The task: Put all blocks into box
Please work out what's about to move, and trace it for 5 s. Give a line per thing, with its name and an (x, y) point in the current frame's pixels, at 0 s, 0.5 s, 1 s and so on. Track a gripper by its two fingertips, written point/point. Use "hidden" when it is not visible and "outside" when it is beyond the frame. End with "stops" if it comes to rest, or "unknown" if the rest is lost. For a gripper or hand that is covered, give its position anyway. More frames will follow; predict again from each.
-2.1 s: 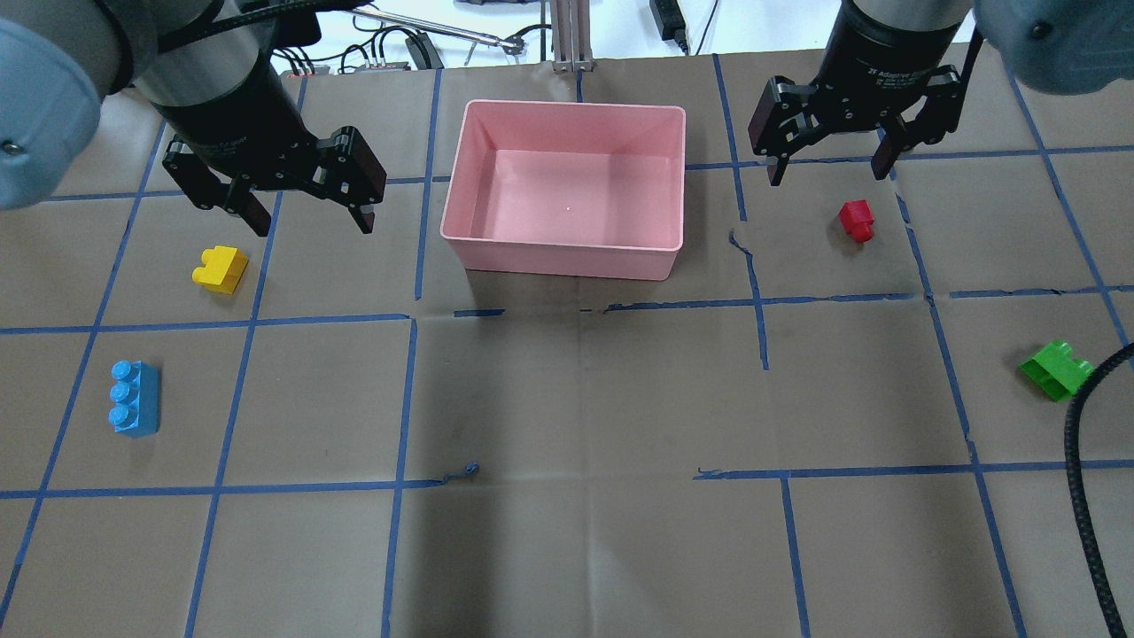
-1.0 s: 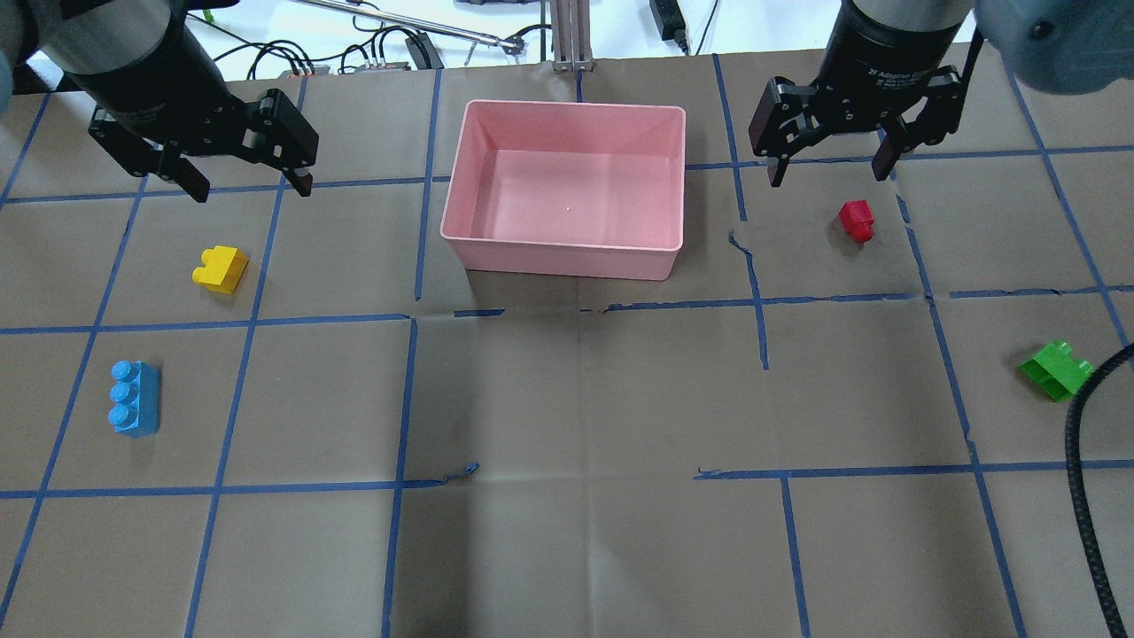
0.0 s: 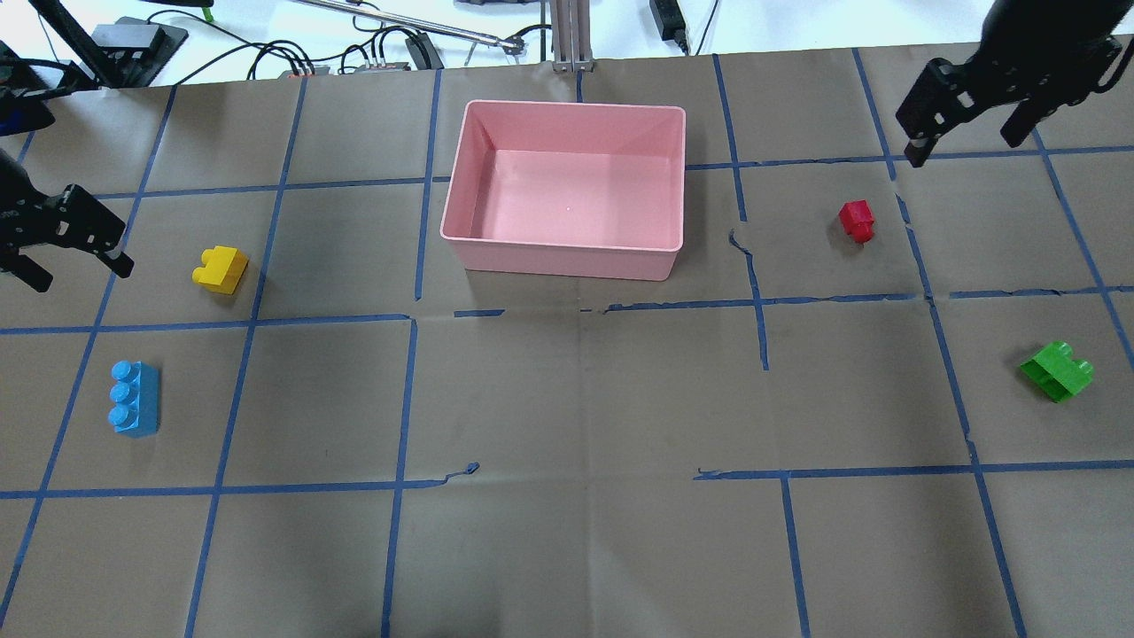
blue block: (135, 397) (135, 397) (135, 397) (135, 397) (124, 398) (121, 384) (189, 296) (400, 180) (498, 167) (525, 209) (526, 209)
green block: (1056, 370) (1056, 370) (1056, 370) (1056, 370) (1056, 370) (1056, 370) (1056, 371) (1056, 374) (1056, 374) (1066, 370) (1071, 319)
robot's left gripper: (52, 284)/(128, 270) (71, 329)/(136, 324) (88, 387)/(150, 383) (90, 407)/(146, 405) (100, 406)/(144, 405) (116, 379)/(139, 380) (210, 269)/(233, 272) (391, 175)/(413, 179) (484, 160)/(511, 164) (414, 152)/(474, 158) (271, 177)/(327, 184)
robot's right gripper: (908, 162)/(998, 146) (1068, 194)/(1128, 155) outside (1084, 329)/(1122, 283) (1039, 359)/(1073, 318) (1038, 386)/(1069, 347) (1036, 393)/(1066, 356) (1034, 392)/(1060, 360) (1038, 391)/(1059, 362) (1048, 390)/(1067, 362) (1067, 345)/(1091, 317)

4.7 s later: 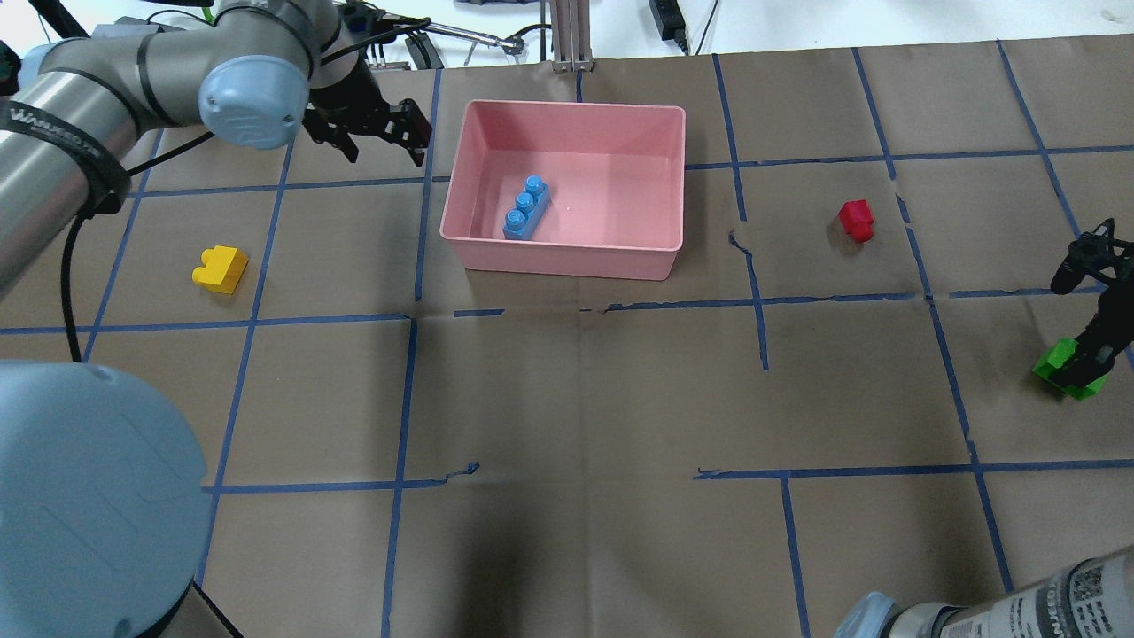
green block: (1070, 369) (1071, 291) (995, 198) (861, 171) (716, 172) (625, 193) (607, 206) stops
yellow block: (220, 269) (220, 269) (220, 269) (220, 269) (218, 263) (219, 249) (244, 225) (345, 176) (450, 146) (502, 167) (496, 194)
robot's left gripper: (359, 157)/(419, 161) (230, 189)/(284, 202) (174, 226)/(223, 244) (185, 258)/(232, 276) (200, 269)/(231, 280) (213, 262)/(218, 264) (238, 240)/(243, 241) (349, 179)/(354, 179) (471, 164)/(477, 162) (479, 170)/(514, 158) (430, 168)/(496, 151)
robot's right gripper: (1054, 385)/(1073, 356) (1063, 310)/(1091, 283) (965, 205)/(1003, 183) (785, 167)/(830, 154) (644, 167)/(689, 164) (608, 189)/(650, 189) (593, 171)/(655, 178) (662, 141)/(726, 143) (776, 158)/(837, 153) (829, 209)/(887, 202) (831, 239)/(886, 232)

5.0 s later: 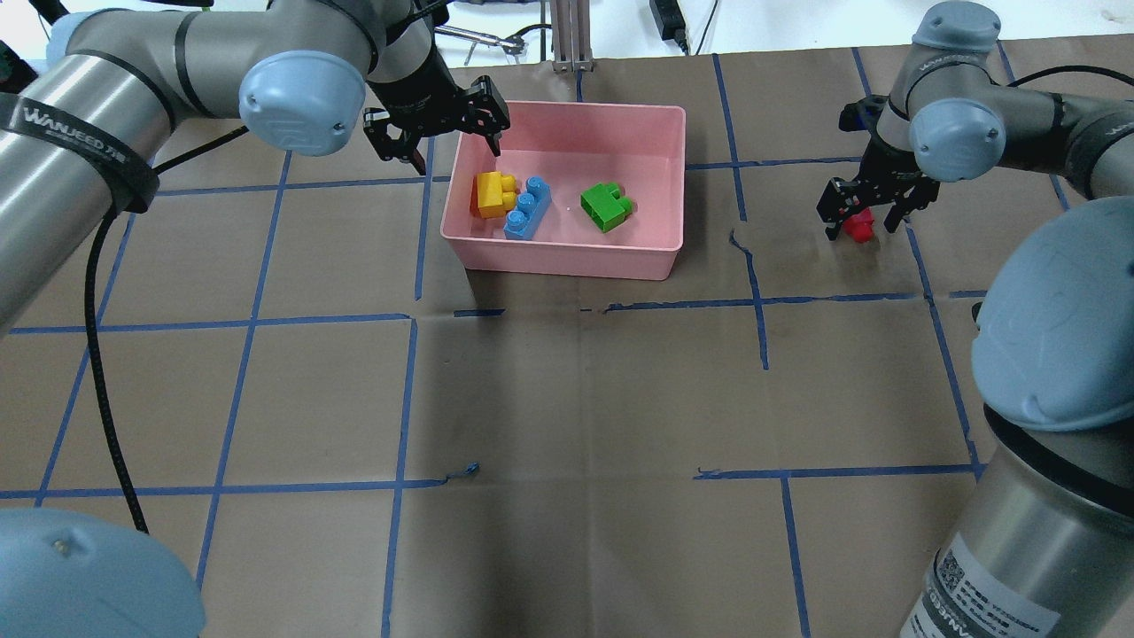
red block: (858, 220) (861, 221) (871, 186) (836, 125) (688, 136) (617, 171) (605, 155) (621, 184) (643, 234) (650, 250) (650, 250)
robot's left gripper: (425, 169)/(492, 152) (333, 186)/(415, 179) (257, 190)/(348, 184) (217, 222)/(312, 211) (210, 226)/(306, 218) (221, 229)/(317, 224) stops
robot's right gripper: (831, 239)/(885, 233) (841, 239)/(872, 235) (855, 210)/(877, 207) (832, 142)/(857, 140) (677, 147)/(702, 149) (597, 191)/(621, 195) (586, 166)/(643, 176) (603, 155)/(668, 166) (608, 172)/(674, 174) (646, 156)/(716, 155) (744, 158)/(827, 153)

